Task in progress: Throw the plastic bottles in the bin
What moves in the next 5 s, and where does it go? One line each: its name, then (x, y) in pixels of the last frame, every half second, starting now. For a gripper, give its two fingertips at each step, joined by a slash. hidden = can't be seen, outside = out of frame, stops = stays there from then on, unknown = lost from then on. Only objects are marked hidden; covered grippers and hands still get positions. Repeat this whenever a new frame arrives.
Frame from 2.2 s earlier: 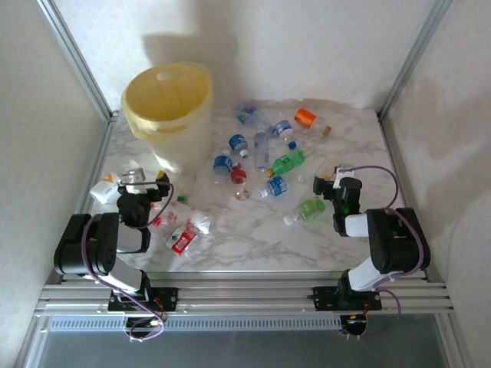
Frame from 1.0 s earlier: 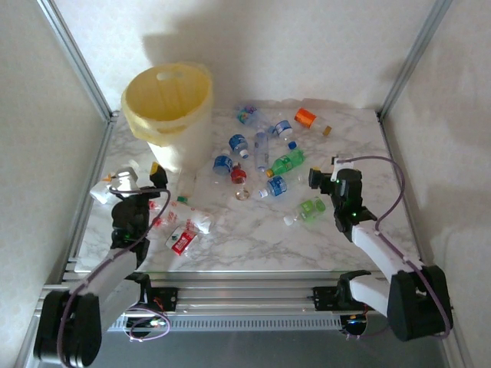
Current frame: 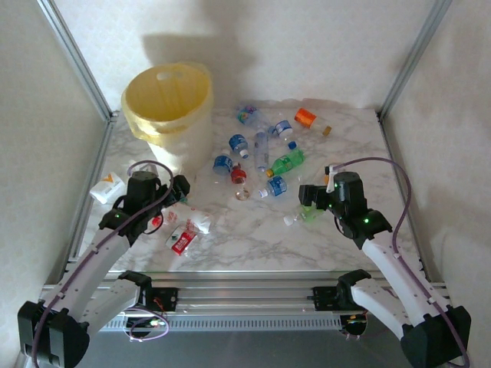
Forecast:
clear bottle with red label: (179, 238) (179, 238) (179, 238) (179, 238) (179, 238) (178, 238) (177, 238) (177, 238) (178, 233) (180, 215) (183, 157)
white-label bottle with red cap: (183, 216) (183, 216) (183, 216) (183, 216) (183, 216) (183, 216) (183, 216) (184, 216) (190, 216) stops
robot's left gripper: (160, 194)/(183, 182) (161, 216)/(183, 201) (160, 238)/(181, 221) (165, 249)/(185, 232) (168, 250)/(185, 235) (170, 249)/(185, 236) (172, 248)/(184, 237) (174, 246)/(183, 238) (178, 238)/(182, 235) (179, 226)/(183, 223) (183, 169)/(186, 168)

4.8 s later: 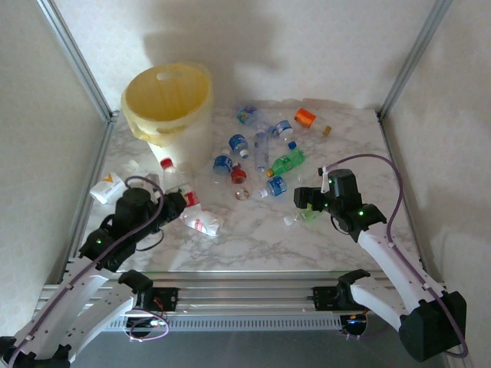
clear bottle with red label: (183, 193) (183, 103) (163, 81) hidden hidden hidden hidden hidden hidden hidden hidden
clear bottle with green label: (308, 210) (308, 210) (308, 210) (308, 210) (308, 210) (308, 210) (308, 211) (308, 214) (307, 218) (300, 214) (288, 206)
robot's left gripper: (180, 199)/(184, 196) (182, 116)/(187, 116) (162, 86)/(167, 84) (157, 91)/(179, 78) (160, 112)/(186, 114) (192, 150)/(215, 158) (226, 164)/(250, 178) (234, 169)/(257, 185) (257, 189)/(276, 206) (277, 206)/(293, 220) (281, 207)/(294, 219)
robot's right gripper: (299, 192)/(325, 192) (298, 192)/(325, 192) (299, 192)/(326, 193) (301, 193)/(327, 194) (301, 200)/(327, 207) (307, 202)/(331, 214) (307, 198)/(329, 212) (309, 204)/(327, 216) (309, 206)/(321, 214) (301, 177)/(313, 184) (284, 181)/(296, 184)

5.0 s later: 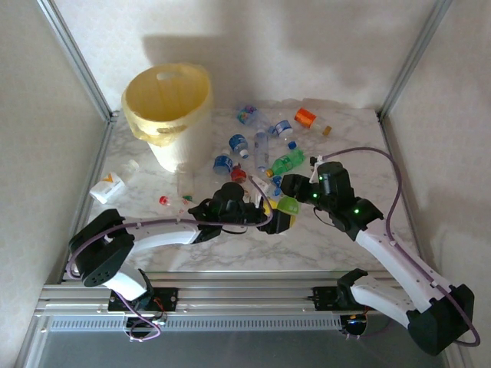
clear bottle with green label: (288, 206) (282, 207) (272, 199) (222, 149) (155, 99) (153, 96) (150, 83) hidden hidden hidden hidden
robot's left gripper: (281, 207)/(294, 218) (281, 208)/(289, 215) (270, 203)/(277, 208) (220, 154)/(232, 158) (156, 106)/(172, 106) (153, 104)/(168, 104) (150, 90)/(165, 88) (157, 86)/(181, 79) (138, 90)/(167, 92) (162, 125)/(187, 130) (162, 128)/(188, 134)
robot's right gripper: (283, 181)/(296, 184) (276, 182)/(288, 184) (267, 182)/(287, 184) (284, 180)/(309, 182) (284, 184)/(310, 185) (283, 184)/(309, 185) (283, 184)/(309, 186) (285, 188)/(311, 189) (311, 188)/(335, 200) (318, 169)/(337, 182) (317, 174)/(331, 184)

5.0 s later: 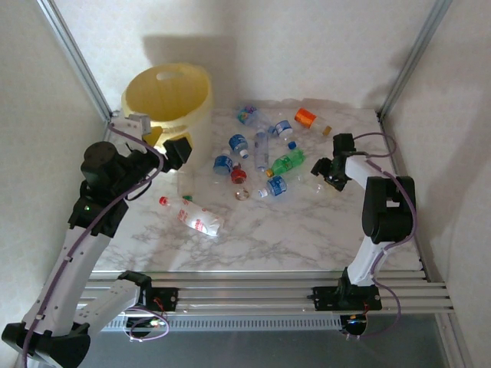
clear bottle with white-orange label: (325, 176) (325, 183) (305, 173) (292, 174) (281, 177) (260, 171) (191, 113) (159, 84) (177, 108) hidden hidden
robot's left gripper: (162, 128)/(188, 134) (181, 133)/(205, 140) (240, 152)/(259, 161) (274, 159)/(289, 166) (278, 164)/(288, 167) (268, 158)/(278, 160) (167, 79)/(180, 77) (136, 46)/(151, 42) (140, 70)/(164, 59) (141, 111)/(167, 106) (150, 154)/(175, 149)
robot's right gripper: (317, 174)/(332, 184) (316, 184)/(327, 191) (294, 179)/(306, 180) (275, 190)/(287, 185) (269, 195)/(280, 189) (265, 195)/(283, 186) (268, 194)/(291, 185) (268, 194)/(292, 185) (267, 200)/(290, 193) (254, 211)/(275, 203) (213, 224)/(231, 209)

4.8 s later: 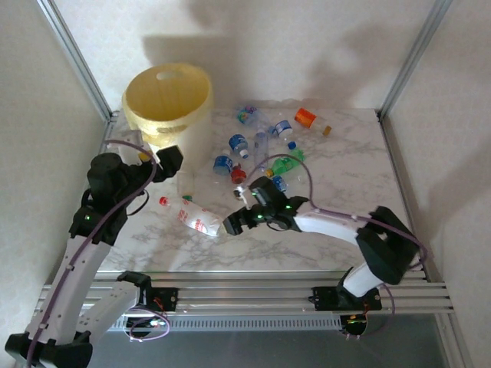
white-label bottle with red cap: (193, 216) (193, 216) (193, 217) (197, 215) (213, 197) (236, 173) (237, 176) (235, 180) (232, 178) (226, 171) (209, 152)
robot's left gripper: (152, 151)/(177, 146) (150, 156)/(175, 151) (150, 157)/(174, 152) (154, 160)/(177, 155) (179, 159)/(201, 158) (209, 172)/(226, 175) (225, 181)/(234, 186) (231, 182)/(238, 184) (233, 179)/(237, 181) (225, 170)/(228, 170) (213, 159)/(216, 159)
robot's right gripper: (226, 224)/(245, 211) (205, 222)/(222, 206) (203, 230)/(216, 216) (207, 231)/(211, 226) (223, 211)/(228, 206) (248, 195)/(254, 191) (244, 196)/(250, 193) (242, 203)/(247, 199) (239, 202)/(245, 198) (234, 212)/(253, 198) (239, 209)/(259, 197)

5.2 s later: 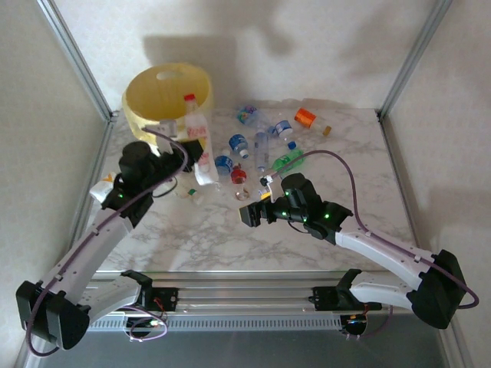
white-label bottle with red cap: (200, 142) (149, 89) (137, 82) (154, 102) (167, 117) stops
blue-label bottle with white cap: (281, 185) (281, 185) (281, 185) (281, 185) (281, 185) (282, 185) (283, 190) (287, 197) (289, 196) (284, 190) (272, 193)
robot's left gripper: (199, 140)/(202, 140) (146, 86)/(150, 85) (133, 67)/(139, 65) (132, 66)/(157, 56) (128, 114)/(154, 118) (137, 133)/(161, 137) (166, 144)/(188, 148) (186, 147)/(209, 153) (208, 151)/(231, 158) (245, 165)/(264, 173) (258, 177)/(276, 183)
robot's right gripper: (240, 210)/(261, 198) (243, 210)/(264, 199) (244, 212)/(265, 200) (263, 194)/(287, 193) (278, 179)/(296, 193) (274, 174)/(290, 190) (275, 182)/(290, 194) (277, 191)/(294, 201) (286, 199)/(298, 204) (275, 190)/(287, 190) (258, 199)/(269, 193)

